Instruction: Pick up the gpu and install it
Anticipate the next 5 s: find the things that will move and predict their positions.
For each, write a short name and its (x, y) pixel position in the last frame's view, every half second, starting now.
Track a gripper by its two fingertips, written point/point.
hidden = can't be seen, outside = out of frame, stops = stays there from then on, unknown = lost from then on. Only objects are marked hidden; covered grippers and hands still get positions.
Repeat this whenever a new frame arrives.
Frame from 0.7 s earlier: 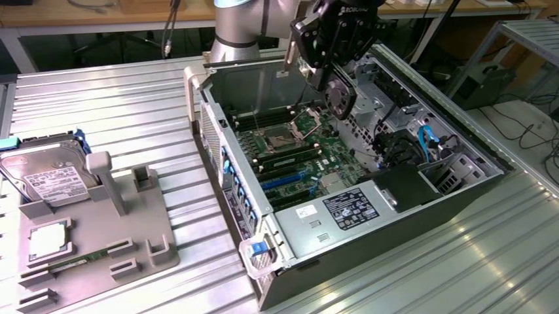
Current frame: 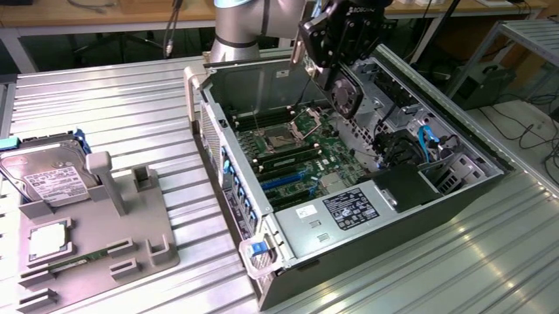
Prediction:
graphics card with black fan: (329, 70) (335, 69) (340, 67) (346, 66) stops
gripper: (335, 83)/(325, 85) (340, 83)/(330, 85) (345, 82)/(335, 84) (352, 81)/(342, 83) stops

